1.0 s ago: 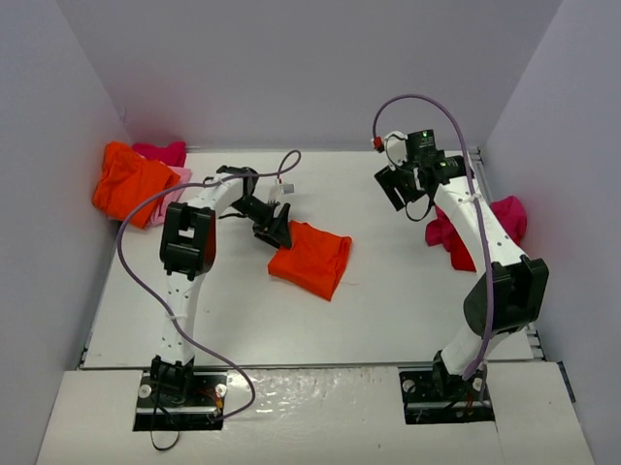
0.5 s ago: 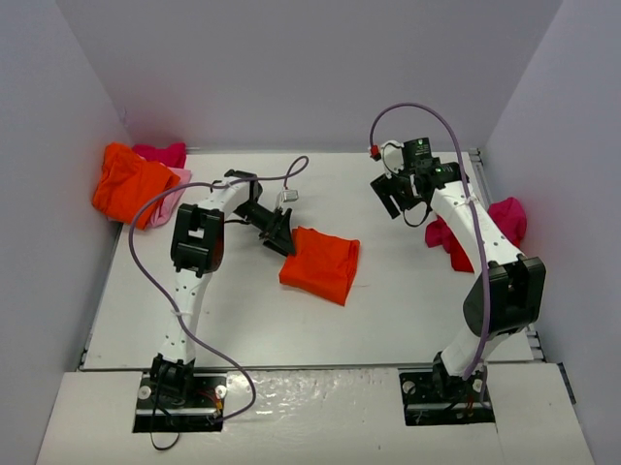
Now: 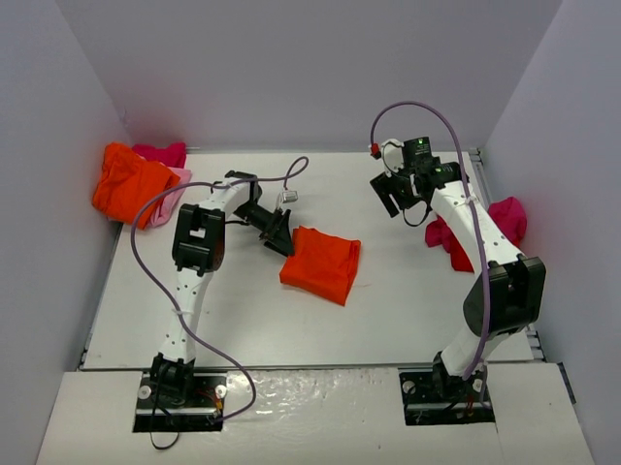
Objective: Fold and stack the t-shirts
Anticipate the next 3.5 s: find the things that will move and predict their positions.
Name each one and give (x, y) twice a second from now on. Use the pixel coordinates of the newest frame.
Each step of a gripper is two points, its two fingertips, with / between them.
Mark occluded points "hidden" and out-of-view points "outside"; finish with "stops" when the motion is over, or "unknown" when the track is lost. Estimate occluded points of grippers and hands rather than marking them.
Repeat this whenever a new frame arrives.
folded orange t-shirt: (321, 264) (332, 267) (327, 262) (262, 218) (183, 189) (166, 190) (149, 192) (137, 193)
left gripper: (286, 256)/(294, 254) (298, 265)/(302, 263) (294, 257)/(298, 255) (233, 212)/(237, 210) (159, 180)/(164, 179) (162, 181)/(171, 181) (165, 182)/(177, 183) (167, 183)/(181, 185)

